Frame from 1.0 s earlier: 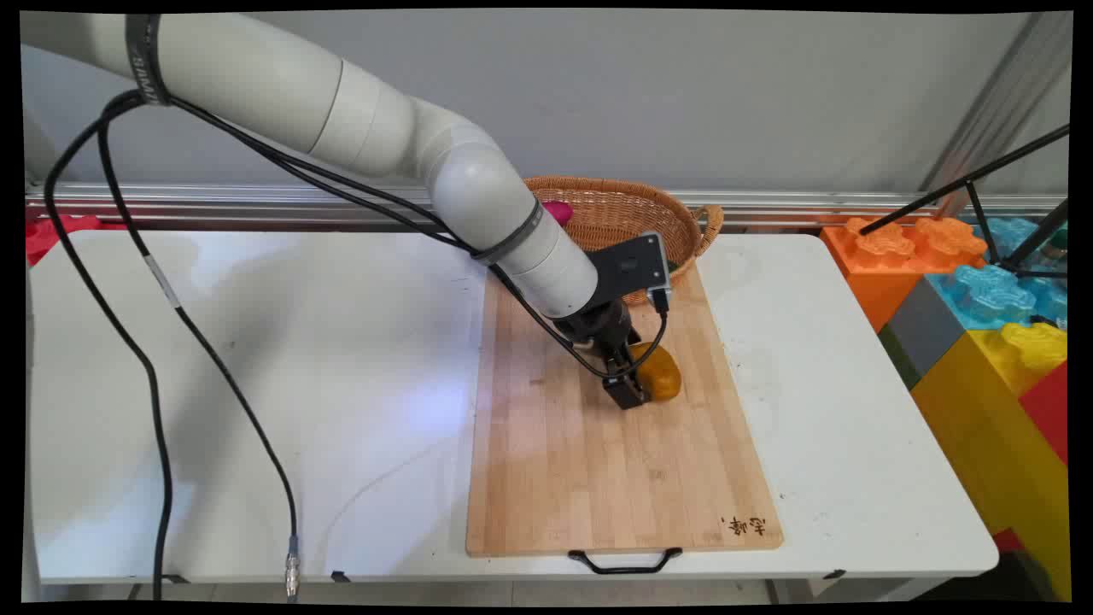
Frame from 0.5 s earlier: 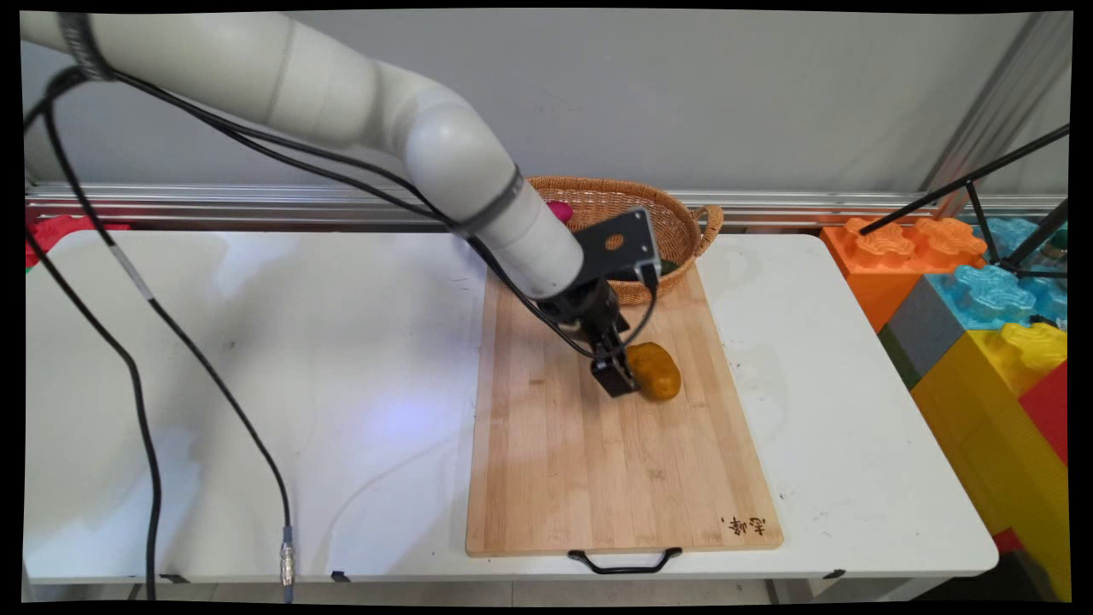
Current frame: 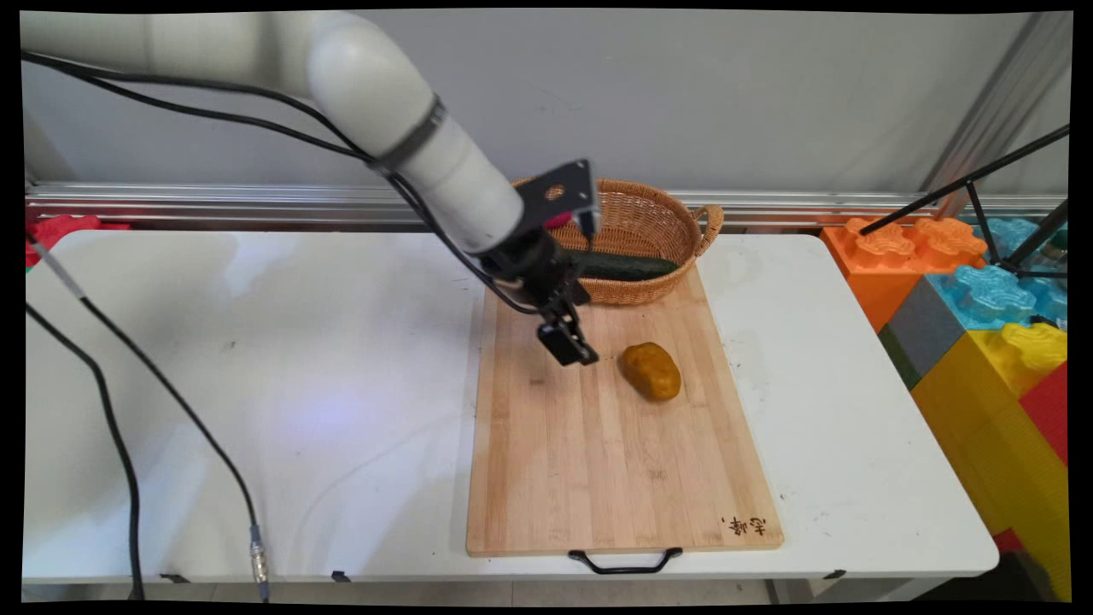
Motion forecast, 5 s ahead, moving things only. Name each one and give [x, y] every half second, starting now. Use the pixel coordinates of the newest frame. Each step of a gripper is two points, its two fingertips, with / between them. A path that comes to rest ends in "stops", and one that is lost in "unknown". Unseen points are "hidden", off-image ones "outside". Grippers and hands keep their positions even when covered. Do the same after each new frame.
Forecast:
long green cucumber: [574, 261] [574, 261] [574, 261] [574, 261] [574, 261] [576, 258] [581, 256] [600, 221] [611, 202] [623, 216] [620, 309]
black robot gripper: [591, 360]/[584, 302] [569, 322]/[562, 262] [554, 272]/[550, 217] [555, 259]/[554, 210] [566, 266]/[566, 220] [577, 269]/[577, 238] [582, 266]/[582, 248] [604, 229]/[605, 211] [618, 212]/[620, 193] [635, 226]/[635, 208] [633, 320]/[634, 299]

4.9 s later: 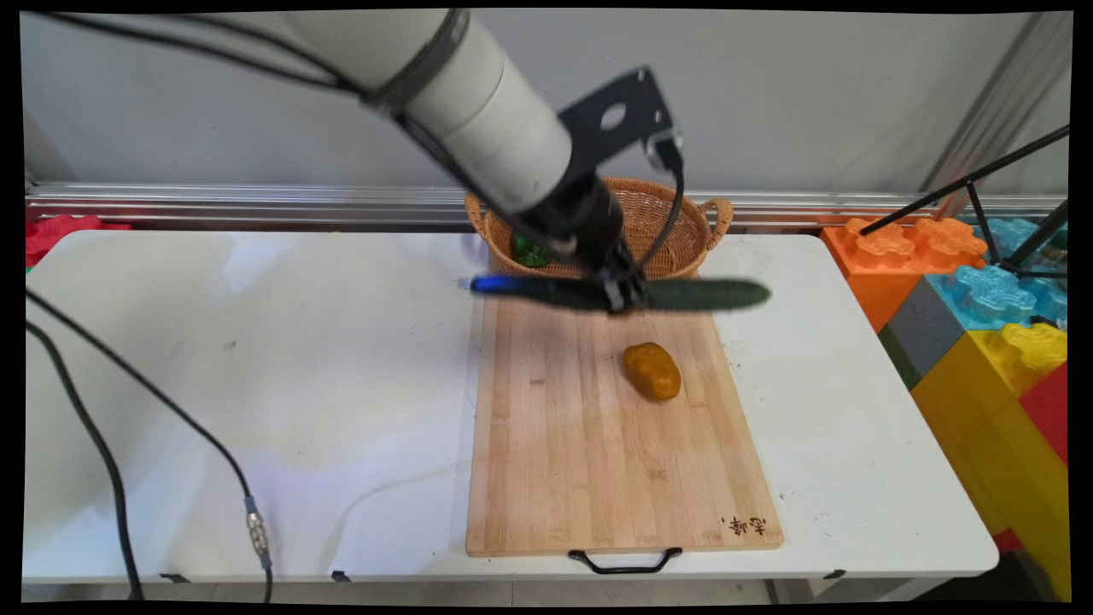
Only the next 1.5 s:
long green cucumber: [622, 296] [612, 398] [610, 430] [608, 456]
black robot gripper: [634, 306]/[635, 285] [627, 411]/[627, 388] [627, 447]/[624, 420] [627, 478]/[622, 447]

